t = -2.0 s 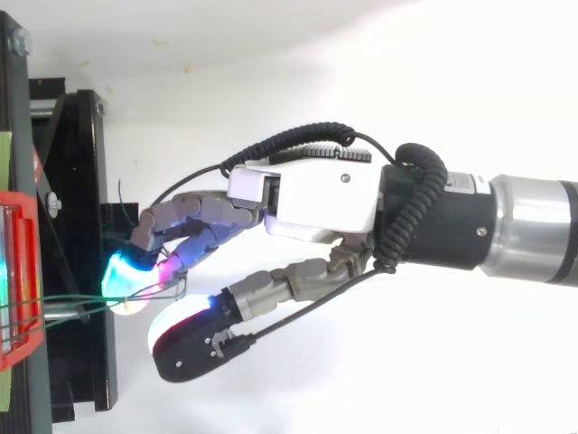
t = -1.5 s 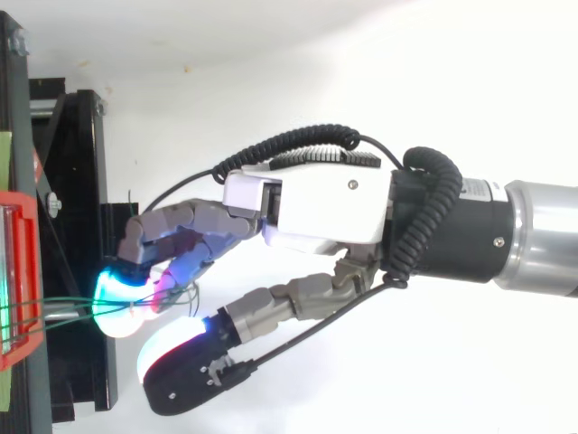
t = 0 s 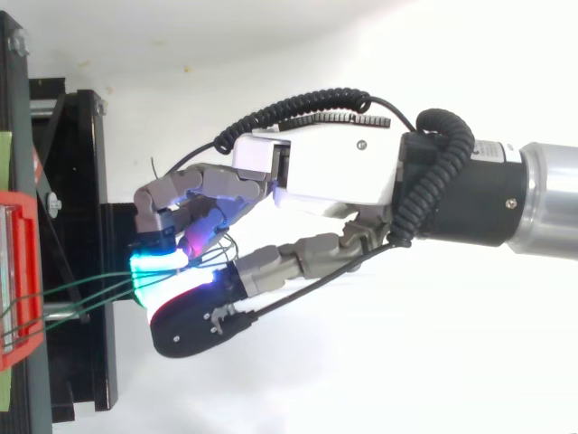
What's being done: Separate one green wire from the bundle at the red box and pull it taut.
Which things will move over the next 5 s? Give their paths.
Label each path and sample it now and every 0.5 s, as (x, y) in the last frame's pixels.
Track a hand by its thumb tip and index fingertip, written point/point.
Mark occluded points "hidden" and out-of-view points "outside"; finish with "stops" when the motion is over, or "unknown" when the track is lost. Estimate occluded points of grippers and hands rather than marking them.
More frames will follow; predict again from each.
green wire bundle: (140, 279) (154, 274) (155, 280) (172, 286) (169, 287) (171, 287) (180, 294) (190, 302) (193, 302) (195, 291) (211, 280)
robot hand: (154, 332)/(151, 312) (183, 327)/(176, 306) (177, 306)/(180, 304) (202, 320)/(195, 306) (206, 320)/(195, 303) (194, 310)/(191, 301) (202, 330)/(199, 312) (210, 351)/(207, 324) (210, 359)/(207, 327) (214, 325)/(218, 312) (264, 318)/(264, 300)

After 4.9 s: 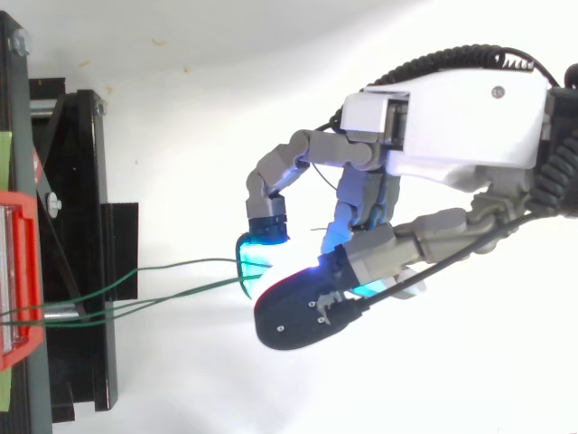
green wire bundle: (208, 281) (226, 276) (221, 267) (224, 264) (222, 266) (221, 269) (218, 265) (216, 256) (214, 252) (211, 241) (209, 226)
robot hand: (256, 319)/(257, 301) (292, 313)/(292, 297) (263, 293)/(267, 290) (260, 287)/(266, 282) (268, 310)/(266, 290) (275, 333)/(266, 298) (265, 315)/(260, 292) (258, 301)/(255, 282) (259, 304)/(254, 280) (251, 280)/(249, 269) (249, 276)/(243, 253)

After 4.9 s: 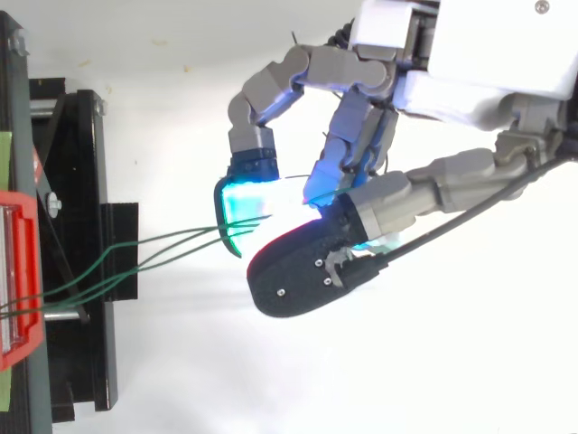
green wire bundle: (210, 231) (206, 208) (203, 195) (202, 191) (203, 195) (203, 198) (203, 202) (204, 210) (204, 218) stops
robot hand: (250, 284)/(243, 258) (244, 242)/(241, 233) (243, 246)/(234, 224) (227, 202)/(231, 215) (240, 230)/(233, 214) (236, 224)/(232, 214) (229, 211)/(231, 214) (238, 227)/(233, 215) (244, 237)/(234, 216) (230, 201)/(231, 215) (224, 202)/(231, 212)

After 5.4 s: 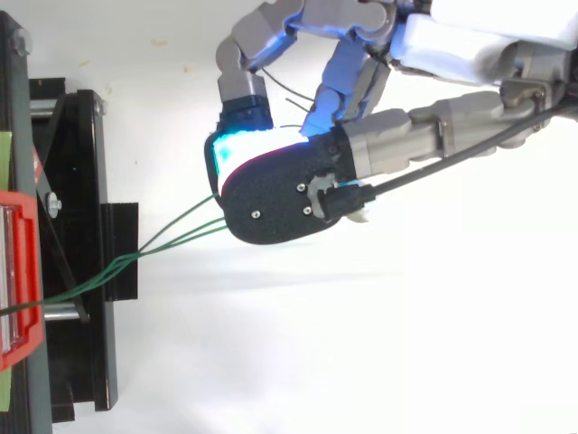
green wire bundle: (204, 218) (204, 222) (206, 239) (204, 243) (204, 247) (204, 253) stops
robot hand: (223, 205)/(230, 212) (227, 214)/(219, 218) (232, 227)/(228, 231) (231, 227)/(224, 244) (231, 236)/(222, 246) (231, 249)/(220, 249) stops

